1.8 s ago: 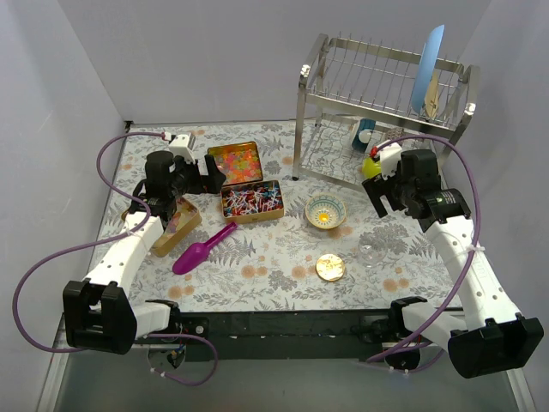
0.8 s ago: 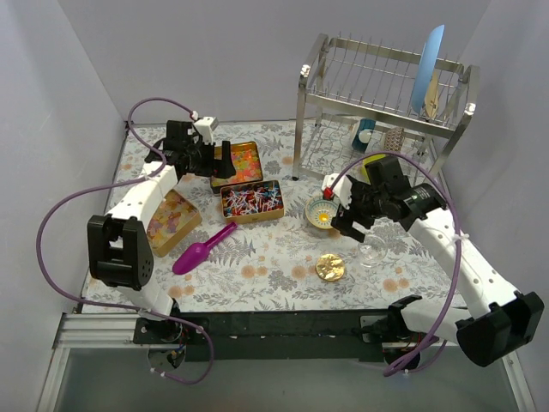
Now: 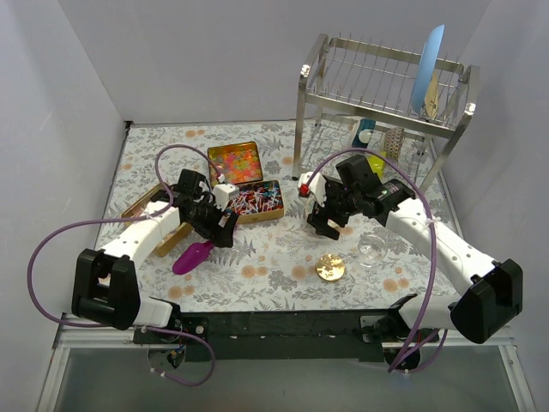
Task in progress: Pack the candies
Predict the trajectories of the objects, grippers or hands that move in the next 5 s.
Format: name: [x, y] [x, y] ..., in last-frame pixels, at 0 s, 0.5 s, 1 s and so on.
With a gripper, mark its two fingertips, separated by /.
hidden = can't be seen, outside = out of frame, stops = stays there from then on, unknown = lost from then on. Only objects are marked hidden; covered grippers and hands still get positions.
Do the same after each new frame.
magenta plastic scoop: [202, 250] [202, 250] [212, 243] [222, 236] [234, 234] [249, 239] [251, 233] [260, 227] [266, 228] [268, 223] [269, 221]
robot's left gripper: [215, 232]/[232, 245] [203, 227]/[221, 244] [188, 250]/[205, 267] [185, 257]/[196, 268] [219, 243]/[226, 254] [239, 248]/[242, 252] [241, 248]/[244, 251] [232, 204]/[245, 219] [223, 193]/[237, 214] [239, 201]/[247, 221] [245, 209]/[249, 218]
robot's right gripper: [315, 232]/[323, 206] [318, 233]/[326, 206] [318, 233]/[326, 206] [319, 234]/[327, 207] [299, 215]/[299, 183] [282, 221]/[270, 197] [274, 217]/[272, 215] [284, 212]/[282, 208] [298, 226]/[298, 222] [290, 222]/[290, 218] [289, 219]/[289, 215]

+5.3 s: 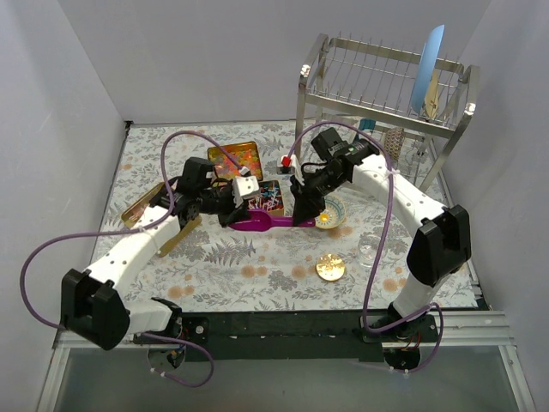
magenta plastic scoop: [269, 221] [274, 231] [275, 227] [280, 221] [305, 201] [370, 166] [411, 154] [410, 154] [404, 153] [388, 158] [364, 165]
clear glass jar: [371, 250] [371, 250] [371, 250] [371, 250] [371, 250] [371, 250] [371, 250] [370, 250] [361, 250] [308, 254] [272, 258]
robot's left gripper: [251, 213]/[252, 217] [260, 232]/[261, 234] [264, 228]/[265, 229] [263, 226]/[265, 227] [249, 190]/[262, 203] [303, 212]/[316, 224] [347, 226]/[359, 235] [353, 227]/[365, 236] [363, 236]/[365, 238] [319, 226]/[320, 228] [260, 242]/[261, 243]
robot's right gripper: [292, 222]/[292, 217] [299, 214]/[298, 197] [298, 231]/[295, 214] [295, 229]/[294, 220] [333, 194]/[335, 187] [390, 184]/[399, 177] [422, 181]/[434, 178] [420, 184]/[431, 181] [415, 179]/[426, 175] [407, 177]/[417, 172] [379, 191]/[386, 184]

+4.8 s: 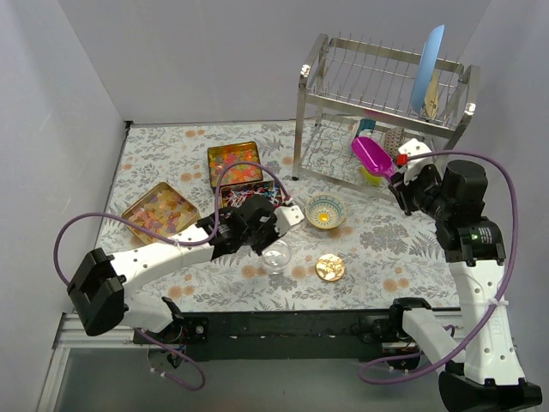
magenta plastic scoop: [377, 161] [343, 171] [309, 169] [303, 167] [300, 179] [300, 182] [298, 181] [295, 181] [294, 183] [295, 183] [295, 195]
clear glass jar: [276, 256] [266, 262] [256, 267] stops
gold tin of lollipops: [252, 202] [252, 202] [252, 202] [251, 202] [250, 203] [249, 204] [248, 204] [247, 204] [247, 206] [248, 213] [249, 217]
robot's left gripper: [272, 238]/[273, 240] [258, 243]/[259, 245] [231, 214]/[247, 223] [222, 197]/[236, 198] [222, 205]/[230, 205] [217, 189]/[228, 188] [221, 199]/[227, 198] [217, 190]/[229, 189] [213, 202]/[222, 201] [217, 207]/[219, 207] [219, 222]/[233, 220]
robot's right gripper: [391, 183]/[400, 177] [354, 208]/[358, 200] [328, 172]/[329, 163] [313, 172]/[310, 163] [314, 181]/[314, 173] [314, 186]/[314, 177] [310, 182]/[310, 173] [309, 184]/[310, 175] [308, 185]/[308, 177] [309, 184]/[309, 176] [308, 212]/[306, 203]

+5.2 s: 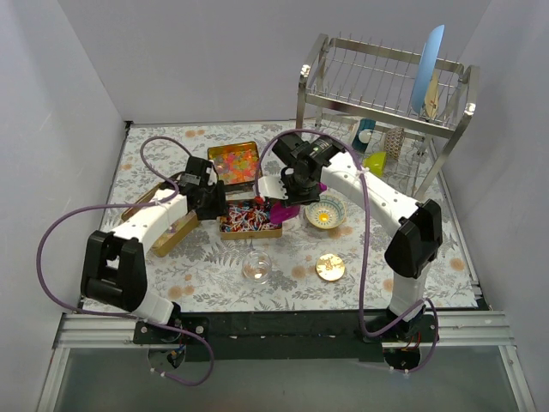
magenta plastic scoop: [294, 204] [289, 206] [285, 213] [281, 218] [276, 217] [273, 217] [275, 220] [278, 214] [279, 207] [284, 225] [287, 249]
gold tin of lollipops: [250, 219] [253, 218] [257, 218] [261, 218] [263, 219] stops
robot's left gripper: [216, 217]/[227, 215] [215, 226]/[216, 226] [227, 226]/[228, 226] [231, 233]/[232, 233] [232, 233]/[234, 233] [235, 232]/[236, 231] [234, 232]/[235, 232] [226, 227]/[230, 226] [218, 216]/[229, 216] [208, 204]/[231, 205] [204, 197]/[227, 199]
robot's right gripper: [306, 204]/[304, 196] [306, 201]/[303, 193] [301, 202]/[298, 194] [306, 212]/[303, 205] [295, 209]/[292, 202] [285, 216]/[282, 209] [289, 224]/[288, 217] [294, 217]/[293, 210] [299, 211]/[298, 203] [308, 228]/[305, 219] [315, 237]/[310, 229]

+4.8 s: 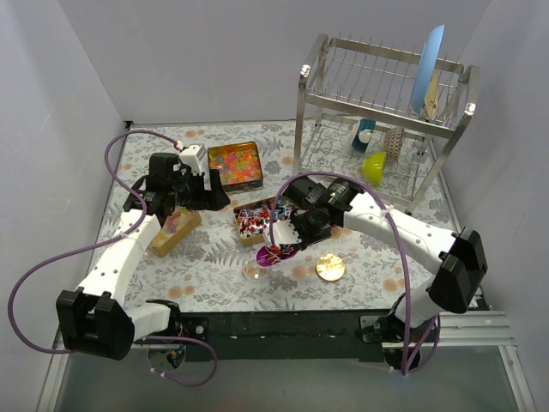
magenta plastic scoop: [287, 249] [287, 248] [282, 246] [283, 228] [285, 211] [283, 198] [278, 200] [277, 201] [273, 209] [276, 214] [279, 218]
robot's left gripper: [206, 198]/[229, 200] [202, 197]/[226, 199] [204, 199]/[227, 200] [211, 201]/[228, 200] [222, 219]/[223, 219] [225, 226]/[226, 226] [233, 234]/[235, 233] [238, 232]/[240, 232] [240, 229]/[241, 228] [235, 231]/[237, 231] [231, 222]/[236, 221]
robot's right gripper: [312, 239]/[308, 231] [313, 236]/[309, 228] [310, 232]/[305, 224] [313, 223]/[309, 215] [315, 193]/[311, 185] [307, 186]/[304, 178] [298, 193]/[294, 186] [302, 192]/[298, 185] [289, 203]/[285, 197] [306, 211]/[303, 204] [303, 213]/[301, 206]

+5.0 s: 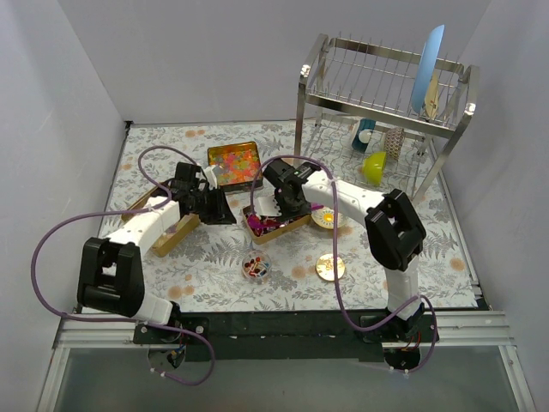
magenta plastic scoop: [279, 217] [276, 227] [279, 237] [286, 236] [284, 235] [278, 207] [265, 207] [259, 211] [261, 210] [263, 210] [278, 208]
robot's left gripper: [232, 222]/[236, 221] [213, 212]/[226, 208] [202, 198]/[216, 193] [197, 193]/[212, 188] [196, 191]/[212, 186] [212, 202]/[225, 199] [227, 212]/[235, 209] [236, 211]/[236, 211] [238, 218]/[239, 217] [238, 218]/[238, 217] [208, 183]/[220, 182]
robot's right gripper: [303, 214]/[300, 206] [306, 208]/[302, 201] [309, 222]/[303, 215] [315, 222]/[309, 215] [311, 221]/[305, 214] [304, 204]/[300, 196] [288, 205]/[286, 197] [282, 208]/[280, 199] [283, 211]/[282, 201] [282, 211]/[280, 202] [303, 208]/[303, 199]

